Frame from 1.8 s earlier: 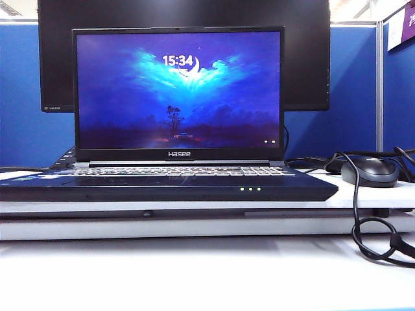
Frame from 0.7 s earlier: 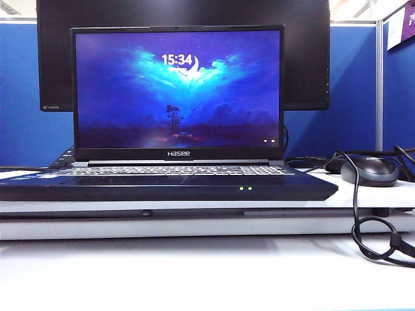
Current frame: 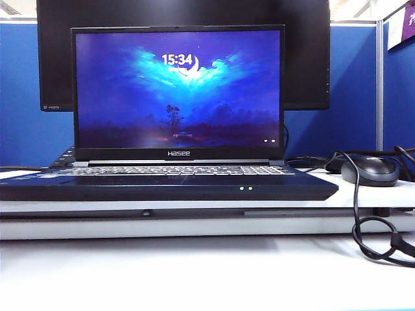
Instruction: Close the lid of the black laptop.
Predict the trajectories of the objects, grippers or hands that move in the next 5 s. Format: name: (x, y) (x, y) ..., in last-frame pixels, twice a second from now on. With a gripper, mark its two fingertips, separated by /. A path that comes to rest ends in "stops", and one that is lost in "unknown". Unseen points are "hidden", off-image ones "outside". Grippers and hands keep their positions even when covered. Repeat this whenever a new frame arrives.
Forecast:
black laptop: (173, 117) (173, 117) (173, 116) (173, 115) (165, 111) (160, 110) (159, 112) (156, 117) (156, 119) (155, 119) (154, 124)
robot's left gripper: outside (151, 146)/(151, 146) (144, 209)/(144, 209) (136, 221)/(136, 221) (135, 222)/(135, 222) (138, 219)/(138, 219) (140, 217)/(140, 217) (140, 217)/(140, 217) (146, 192)/(146, 191) (132, 15)/(132, 15) outside
robot's right gripper: outside (306, 21)/(306, 21) (299, 56)/(299, 56) (284, 42)/(284, 42) (266, 41)/(266, 41) (246, 40)/(246, 40) (236, 28)/(236, 28) (228, 41)/(228, 41) (219, 43)/(219, 43) (216, 42)/(216, 42) (227, 59)/(227, 59)

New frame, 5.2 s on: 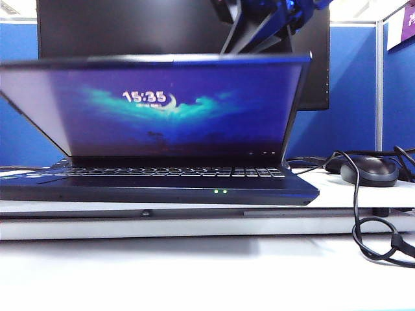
black laptop: (153, 130) (152, 140) (152, 140) (152, 145) (152, 151) (152, 157) (153, 169) (154, 181) stops
robot's left gripper: outside (86, 16)/(86, 16) (76, 80)/(76, 80) (79, 93)/(79, 93) (67, 109)/(67, 109) (67, 109)/(67, 109) (65, 122)/(65, 122) (68, 124)/(68, 124) outside outside outside
robot's right gripper: (219, 69)/(219, 69) (210, 92)/(210, 92) (211, 94)/(211, 94) (213, 96)/(213, 96) (218, 101)/(218, 101) (225, 116)/(225, 116) (240, 154)/(240, 154) (235, 157)/(235, 157) outside outside outside

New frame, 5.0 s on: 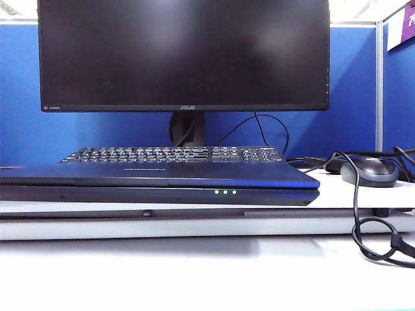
robot's right gripper: outside outside outside (396, 58)/(396, 58) (392, 67)/(392, 67) (394, 97)/(394, 97) (403, 106)/(403, 106) (409, 79)/(409, 79) (411, 41)/(411, 41) (412, 34)/(412, 34) (411, 43)/(411, 43)

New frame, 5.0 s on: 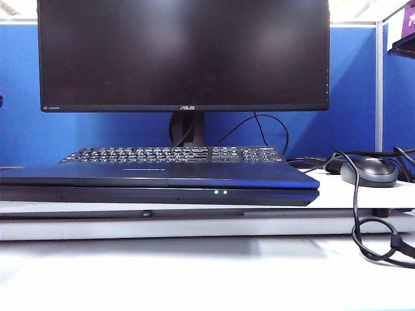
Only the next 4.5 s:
robot's right gripper: (411, 43)/(411, 43) (410, 57)/(410, 57) (410, 57)/(410, 57) (410, 57)/(410, 57) (410, 57)/(410, 57) outside outside outside outside outside

